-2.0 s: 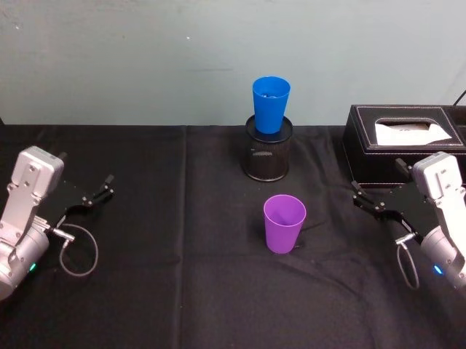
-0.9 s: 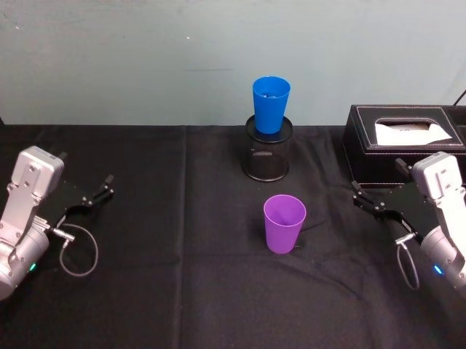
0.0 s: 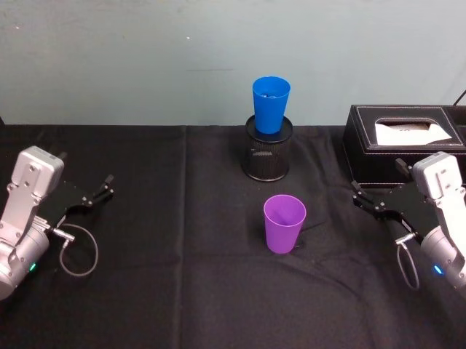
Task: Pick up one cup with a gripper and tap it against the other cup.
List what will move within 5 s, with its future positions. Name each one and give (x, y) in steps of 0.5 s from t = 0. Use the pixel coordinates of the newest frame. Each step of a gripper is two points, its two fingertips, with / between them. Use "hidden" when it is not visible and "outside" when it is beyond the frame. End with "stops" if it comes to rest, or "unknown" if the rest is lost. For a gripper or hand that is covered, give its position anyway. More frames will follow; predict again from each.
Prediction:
purple plastic cup: (284, 222) (284, 222) (284, 222) (284, 222) (284, 222) (284, 222) (284, 222) (283, 222) (283, 219) (284, 199) (285, 167)
robot's right gripper: (355, 185)/(396, 163) (355, 185)/(396, 163) (352, 182)/(393, 159) (309, 240)/(345, 211) (282, 244)/(315, 214) (270, 231)/(302, 203) (260, 224)/(292, 196) (259, 222)/(290, 195) (262, 218)/(286, 197) (267, 180)/(291, 160) (262, 148)/(288, 128)

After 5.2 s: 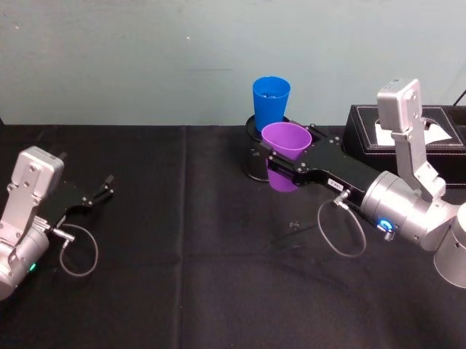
purple plastic cup: (285, 155) (285, 155) (285, 154) (285, 154) (285, 154) (285, 154) (285, 154) (284, 156) (280, 159) (281, 138) (280, 119)
robot's right gripper: (262, 147)/(288, 127) (262, 147)/(288, 127) (262, 146)/(288, 127) (262, 146)/(288, 127) (262, 146)/(288, 127) (262, 146)/(288, 127) (262, 146)/(288, 127) (262, 146)/(288, 127) (258, 151)/(283, 132) (264, 126)/(290, 112) (258, 107)/(284, 95)

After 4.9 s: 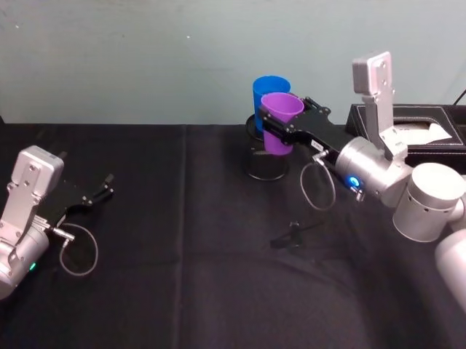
purple plastic cup: (281, 121) (275, 110) (273, 104) stops
robot's right gripper: (260, 111)/(286, 98) (255, 99)/(281, 87) (253, 94)/(278, 82) stops

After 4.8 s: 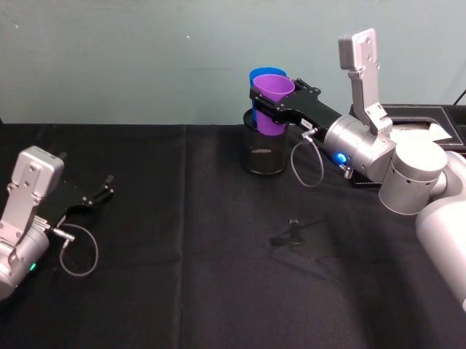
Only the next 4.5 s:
purple plastic cup: (273, 103) (273, 103) (266, 127) (276, 168) (280, 195) (276, 214) (272, 220) stops
robot's right gripper: (252, 92)/(278, 80) (252, 92)/(278, 80) (245, 115)/(271, 102) (255, 157)/(282, 141) (258, 186)/(286, 169) (255, 206)/(283, 191) (252, 213)/(279, 197) (247, 217)/(283, 195) (270, 163)/(313, 144) (322, 160)/(366, 149)

